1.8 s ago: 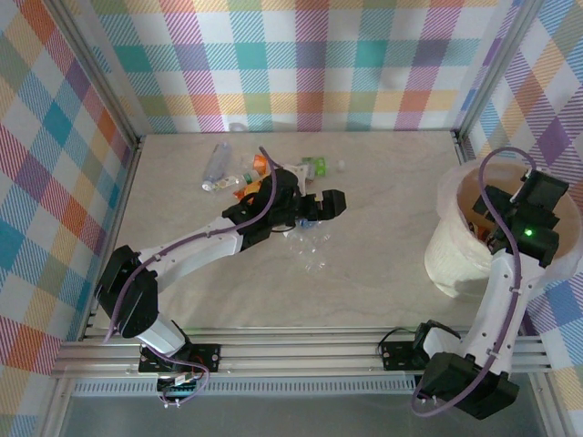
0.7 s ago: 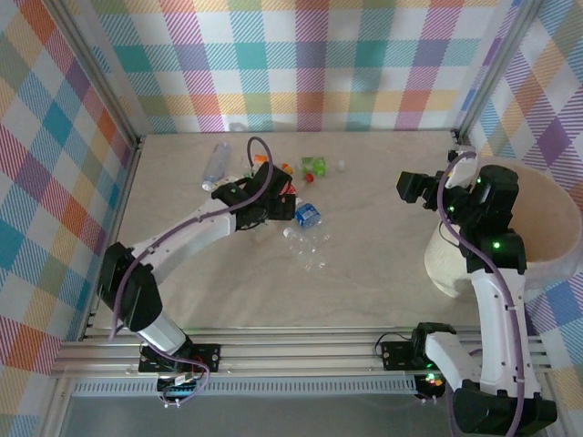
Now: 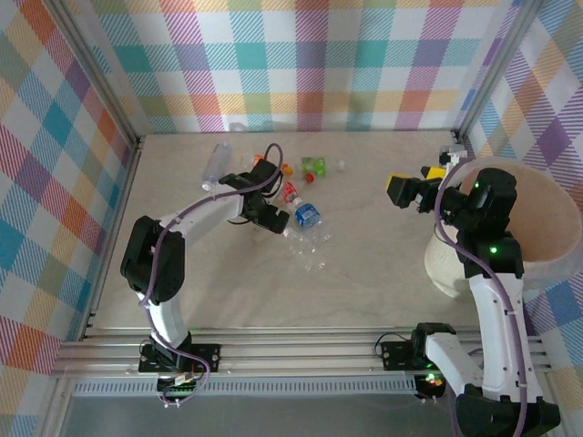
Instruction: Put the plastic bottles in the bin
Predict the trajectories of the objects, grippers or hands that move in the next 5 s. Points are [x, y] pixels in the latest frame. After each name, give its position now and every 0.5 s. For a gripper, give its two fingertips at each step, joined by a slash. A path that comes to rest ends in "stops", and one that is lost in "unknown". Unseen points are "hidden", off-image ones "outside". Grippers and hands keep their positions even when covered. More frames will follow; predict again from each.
clear bottle with green logo: [271, 217] [278, 211] [285, 205] [291, 199] [315, 182] [327, 172] [332, 169] [336, 167] [365, 157] [416, 158] [474, 169]
robot's left gripper: [249, 211]/[277, 224] [250, 226]/[270, 238] [252, 233]/[268, 241] [275, 225]/[291, 231] [300, 201]/[316, 209] [312, 195]/[329, 207] [315, 191]/[332, 202] [316, 191]/[341, 210] [322, 197]/[347, 219] [310, 191]/[339, 208] [299, 192]/[330, 203]
robot's right gripper: [390, 175]/[421, 169] [387, 178]/[417, 171] [378, 180]/[407, 173] [363, 184]/[388, 177] [339, 183]/[358, 182] [319, 186]/[333, 180] [317, 184]/[325, 179] [321, 182]/[331, 179] [349, 168]/[365, 166] [404, 154]/[425, 152] [466, 161]/[489, 166]

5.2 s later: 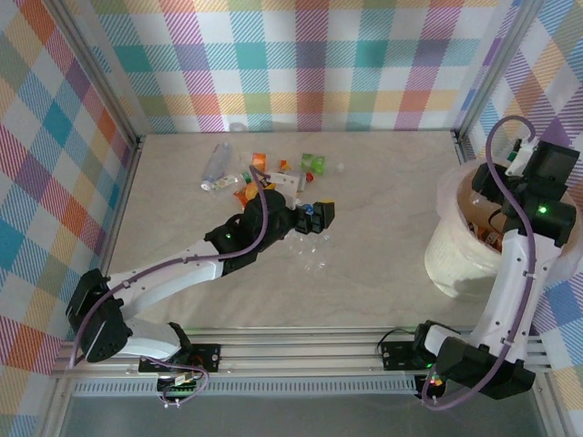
clear bottle with green logo: [496, 173] [492, 190] [487, 207] [483, 222] hidden hidden hidden [483, 229] stops
blue-label water bottle: [312, 222] [312, 222] [312, 222] [312, 222] [312, 222] [312, 222] [312, 222] [312, 222] [312, 221] [313, 215] [322, 194]
robot's left gripper: [299, 193]/[330, 202] [303, 191]/[335, 196] [302, 193]/[334, 196] [300, 195]/[332, 197] [294, 197]/[326, 195] [263, 200]/[296, 193] [237, 211]/[269, 198] [234, 221]/[265, 205] [241, 240]/[267, 221] [246, 242]/[272, 223] [264, 225]/[291, 211]
robot's right gripper: [484, 174]/[506, 182] [481, 194]/[502, 203] [471, 191]/[501, 204] [474, 186]/[508, 201] [437, 166]/[470, 179] [354, 180]/[381, 177] [312, 218]/[338, 213] [301, 222]/[323, 215] [297, 219]/[317, 210] [302, 214]/[318, 207] [310, 189]/[328, 183]

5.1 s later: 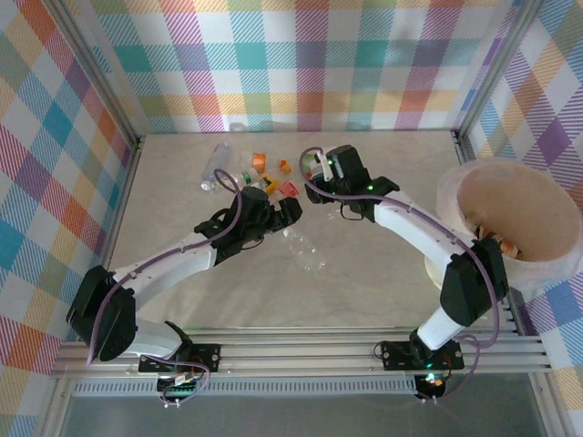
blue-label water bottle: [324, 189] [363, 175] [415, 163] [457, 159] hidden hidden [487, 228] [487, 228] hidden hidden [490, 229]
robot's left gripper: [269, 220]/[295, 207] [307, 215]/[331, 225] [323, 205]/[346, 225] [312, 194]/[340, 210] [314, 190]/[341, 204] [291, 188]/[321, 192] [285, 189]/[314, 190] [278, 188]/[308, 185] [266, 194]/[295, 186] [239, 197]/[268, 183] [209, 189]/[238, 176]
robot's right gripper: [312, 186]/[331, 179] [340, 165]/[360, 160] [391, 155]/[414, 152] [469, 148]/[498, 152] [517, 176]/[544, 187] [511, 192]/[540, 204] [501, 185]/[538, 202] [485, 172]/[525, 191] [424, 158]/[455, 164] [366, 171]/[390, 168] [340, 180]/[365, 176]

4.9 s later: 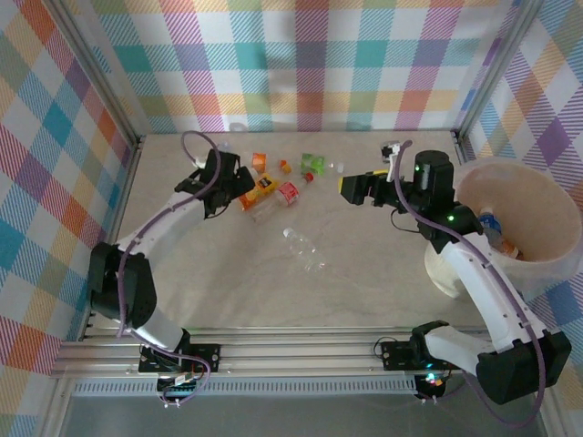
pale bluish bottle: [216, 166] [216, 166] [216, 168] [217, 174] [225, 187] [241, 196] [279, 193] [318, 190] [336, 195] [338, 194] [348, 194]
white-label bottle with green band: [232, 181] [232, 182] [233, 184] [235, 187] [246, 200] [258, 211] stops
orange juice bottle: [261, 187] [261, 187] [261, 188] [263, 190] [271, 193] [279, 195] stops
red-label cola bottle: [280, 199] [280, 199] [280, 199] [282, 200] [294, 207] [304, 212] stops
robot's left gripper: [213, 194]/[242, 179] [204, 168]/[232, 159] [206, 168]/[230, 163] [210, 179]/[225, 176] [227, 199]/[240, 194] [228, 200]/[241, 195] [285, 185]/[296, 187] [321, 192]/[328, 197] [337, 199]/[343, 206] [333, 193]/[350, 208] [332, 194]/[350, 208]
robot's right gripper: [341, 180]/[366, 175] [342, 181]/[368, 176] [344, 183]/[371, 179] [344, 184]/[371, 180] [343, 184]/[370, 180] [340, 184]/[366, 182] [333, 176]/[355, 175] [329, 175]/[345, 171] [328, 174]/[339, 172] [332, 173]/[340, 172] [341, 172]/[351, 172]

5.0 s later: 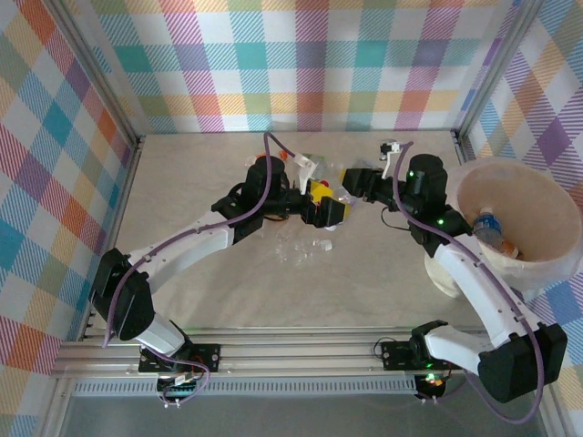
pale bluish bottle: [348, 194] [383, 166] hidden hidden hidden hidden hidden hidden [520, 245] stops
robot's left gripper: [332, 194]/[350, 209] [335, 191]/[355, 205] [339, 192]/[360, 206] [337, 187]/[359, 199] [339, 192]/[361, 202] [339, 194]/[362, 202] [329, 189]/[355, 192] [305, 195]/[334, 192] [261, 204]/[292, 195] [237, 217]/[269, 213] [242, 222]/[269, 221]
robot's right gripper: [341, 172]/[351, 172] [372, 146]/[388, 144] [453, 120]/[475, 119] [527, 160]/[550, 164] [553, 196]/[575, 203] [533, 202]/[574, 216] [507, 178]/[552, 195] [447, 158]/[485, 171] [366, 172]/[393, 172] [363, 181]/[392, 179] [366, 183]/[397, 180]

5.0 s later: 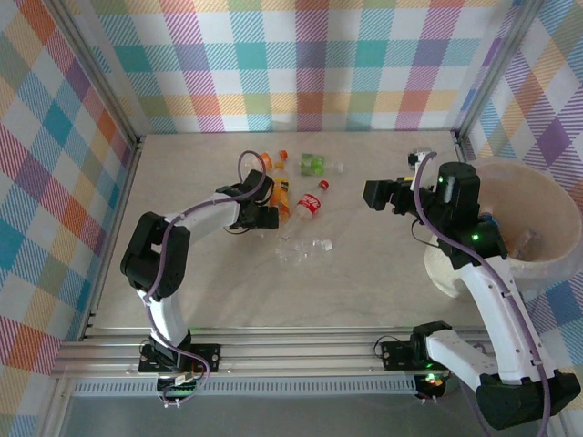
white-label bottle with green band: [259, 211] [259, 211] [258, 211] [265, 196] [295, 181] [329, 175] [340, 175] [341, 175] [352, 175] [407, 157] [483, 155]
robot's left gripper: [243, 222]/[269, 221] [248, 221]/[270, 221] [250, 226]/[266, 226] [250, 218]/[267, 218] [281, 199]/[298, 205] [318, 193]/[333, 205] [326, 196]/[341, 208] [326, 197]/[341, 209] [324, 195]/[350, 216] [315, 189]/[344, 206] [319, 196]/[347, 203]
robot's right gripper: [366, 183]/[397, 180] [368, 183]/[399, 181] [368, 183]/[399, 180] [362, 181]/[390, 178] [344, 184]/[364, 183] [323, 188]/[338, 186] [325, 177]/[338, 176] [326, 178]/[336, 179] [335, 175]/[349, 175] [389, 155]/[413, 152] [476, 148]/[506, 152]

